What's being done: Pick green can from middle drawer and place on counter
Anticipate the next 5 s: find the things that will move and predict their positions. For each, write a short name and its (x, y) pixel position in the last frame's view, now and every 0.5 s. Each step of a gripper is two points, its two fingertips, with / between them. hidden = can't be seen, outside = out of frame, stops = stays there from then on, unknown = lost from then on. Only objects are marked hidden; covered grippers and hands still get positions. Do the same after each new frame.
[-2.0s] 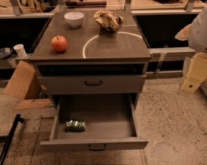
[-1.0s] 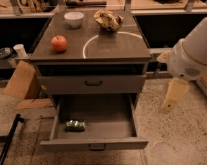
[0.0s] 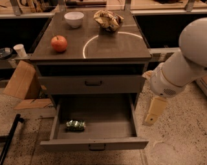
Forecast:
robot gripper: (147, 124)/(143, 76) (132, 134)/(129, 89) (120, 139)/(116, 99) (117, 139)/(114, 99) (112, 138)/(109, 100) (106, 137)/(103, 102) (97, 136)/(94, 104) (90, 136)/(88, 105) (84, 136)/(85, 106) (81, 135)/(83, 107) (79, 134)/(82, 108)

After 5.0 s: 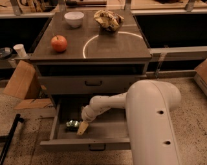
green can: (76, 125) (76, 125) (76, 124) (81, 122) (86, 121) (90, 119) (91, 115) (90, 106) (90, 100) (91, 94) (94, 77)
robot gripper: (79, 134)/(82, 108) (77, 132)/(79, 114) (78, 129)/(79, 117) (83, 128)/(83, 115) (89, 127)/(88, 114) (92, 125)/(91, 112) (93, 121)/(92, 107) (93, 113)/(91, 98) (93, 106)/(91, 91) (94, 101)/(92, 85) (98, 84)/(97, 68)

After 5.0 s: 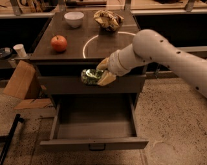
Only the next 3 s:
green can: (94, 77) (99, 56) (101, 44) (100, 39) (101, 40) stops
robot gripper: (98, 84)/(97, 68) (102, 64)/(103, 48) (102, 52)/(106, 37) (101, 47)/(106, 34) (101, 47)/(106, 34) (102, 46)/(107, 34) (101, 52)/(110, 31)

